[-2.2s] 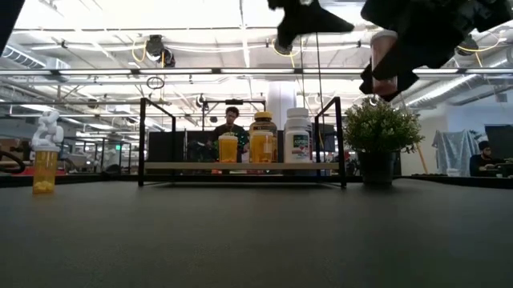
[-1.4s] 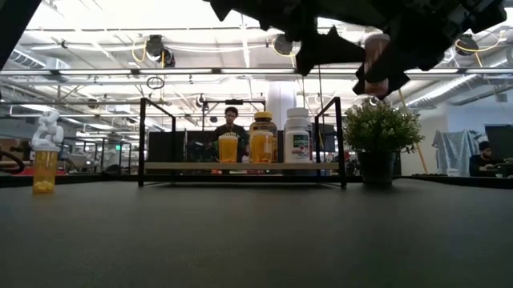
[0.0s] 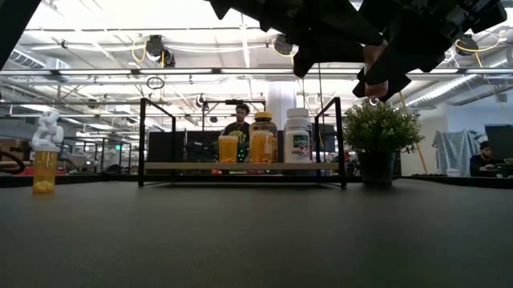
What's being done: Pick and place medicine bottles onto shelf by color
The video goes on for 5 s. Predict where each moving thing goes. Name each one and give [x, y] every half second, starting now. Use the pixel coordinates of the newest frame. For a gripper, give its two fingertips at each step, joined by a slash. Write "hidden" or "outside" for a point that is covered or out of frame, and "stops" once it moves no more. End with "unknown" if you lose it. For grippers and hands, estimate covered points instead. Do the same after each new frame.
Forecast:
pink pill bottle: [376, 67] [345, 52] [287, 66] [237, 114] [226, 137] [221, 150] stops
left gripper: [374, 55]/[382, 41] [342, 40]/[349, 27] [285, 56]/[291, 49] [238, 103]/[243, 100] [228, 126]/[232, 124] [222, 139]/[227, 137] [223, 140]/[228, 138] [222, 139]/[230, 137] [212, 121]/[223, 115] [174, 88]/[185, 73] [107, 68]/[123, 46]
right gripper: [353, 94]/[365, 81] [356, 93]/[361, 84] [370, 103]/[374, 84] [375, 113]/[377, 97] [375, 114]/[376, 98] [374, 114]/[374, 99] [374, 114]/[373, 100] [376, 116]/[373, 97] [379, 108]/[377, 75] [360, 66]/[362, 33] [309, 4]/[313, 0]

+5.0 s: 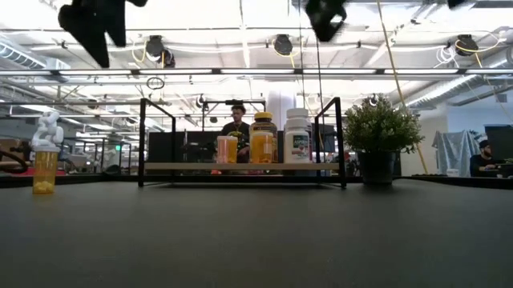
orange pill bottle: [45, 170] [45, 170] [45, 170] [45, 170] [45, 170] [45, 170] [45, 165] [63, 136] [139, 81] [216, 26] [231, 11]
left gripper: [107, 68]/[123, 46] [70, 94]/[78, 87] [53, 99]/[40, 91] [47, 102]/[23, 90] [47, 102]/[17, 90] [44, 102]/[14, 89] [42, 102]/[14, 88] [54, 95]/[33, 79] [133, 56]/[124, 40] [213, 18]/[215, 0] [228, 6]/[230, 0]
right gripper: [309, 4]/[313, 0] [168, 44]/[175, 28] [62, 98]/[60, 99] [35, 159]/[23, 165] [37, 170]/[25, 176] [40, 172]/[31, 178] [42, 169]/[38, 174] [60, 142]/[56, 144] [140, 89]/[137, 87] [220, 37]/[218, 30] [234, 21]/[233, 12]

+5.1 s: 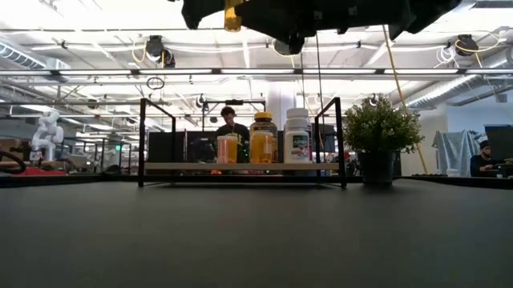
orange pill bottle: [233, 9] [234, 14] [231, 32] [228, 50] [226, 72] [225, 100] [224, 128] [223, 147] stops
left gripper: [230, 4]/[232, 0] [232, 2]/[236, 0] [231, 22]/[236, 18] [231, 42]/[236, 37] [230, 65]/[236, 59] [228, 90]/[234, 86] [226, 116]/[232, 112] [225, 135]/[230, 132] [224, 142]/[230, 140] [226, 144]/[232, 142] [227, 145]/[232, 144]
right gripper: [236, 19]/[235, 10] [240, 27]/[235, 16] [249, 46]/[241, 34] [259, 65]/[247, 54] [272, 76]/[258, 65] [291, 70]/[279, 59] [310, 63]/[301, 52] [324, 58]/[317, 48] [329, 58]/[321, 48] stops

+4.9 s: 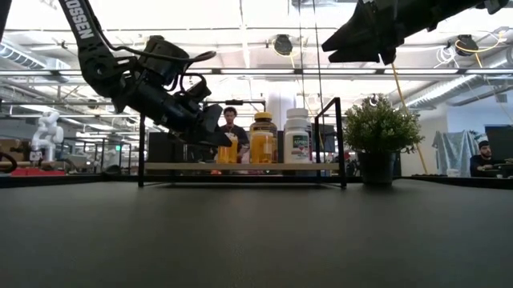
left gripper: [227, 146]/[232, 144] [224, 144]/[230, 142] [222, 143]/[228, 142] [219, 136]/[226, 135] [214, 105]/[222, 104] [199, 68]/[207, 65] [180, 23]/[185, 11] outside outside outside outside
right gripper: [329, 58]/[321, 47] [329, 58]/[321, 46] [329, 58]/[321, 46] [329, 56]/[322, 42] [329, 44]/[327, 27] [310, 42]/[313, 19] [225, 30]/[236, 3] [79, 48]/[44, 13] [0, 107]/[0, 71] [2, 96]/[0, 56] [11, 56]/[0, 10]

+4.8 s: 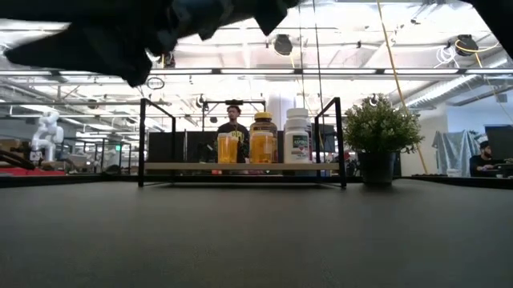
pale yellow pill bottle: hidden hidden hidden hidden hidden hidden hidden [210, 82] [208, 124] [201, 150] [199, 152]
left gripper: outside outside outside outside outside outside outside [206, 71]/[212, 69] [205, 113]/[209, 114] [199, 139]/[203, 142] [195, 134]/[200, 135]
right gripper: [5, 54]/[0, 8] [19, 57]/[0, 14] [33, 60]/[0, 19] [42, 63]/[0, 25] [60, 71]/[14, 39] [98, 75]/[61, 46] [242, 48]/[228, 17] [332, 47]/[330, 20] [333, 73]/[327, 52] [328, 87]/[318, 70] [328, 78]/[321, 60]

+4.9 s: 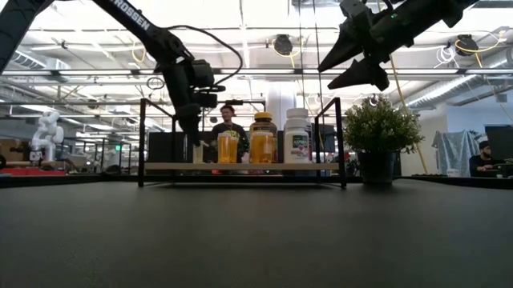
left gripper: [195, 144]/[200, 146] [196, 93]/[204, 90] [195, 37]/[198, 28] [170, 21]/[173, 14] [133, 32]/[136, 28] [107, 38]/[111, 34] [104, 49]/[107, 46] [110, 57]/[113, 54] [115, 64]/[118, 60] stops
right gripper: [328, 87]/[318, 70] [330, 43]/[330, 22] [369, 12]/[368, 6] [393, 1]/[393, 0] [403, 14]/[405, 12] [409, 28]/[411, 24] [410, 26]/[412, 22] [404, 33]/[406, 29] [399, 38]/[402, 34] stops

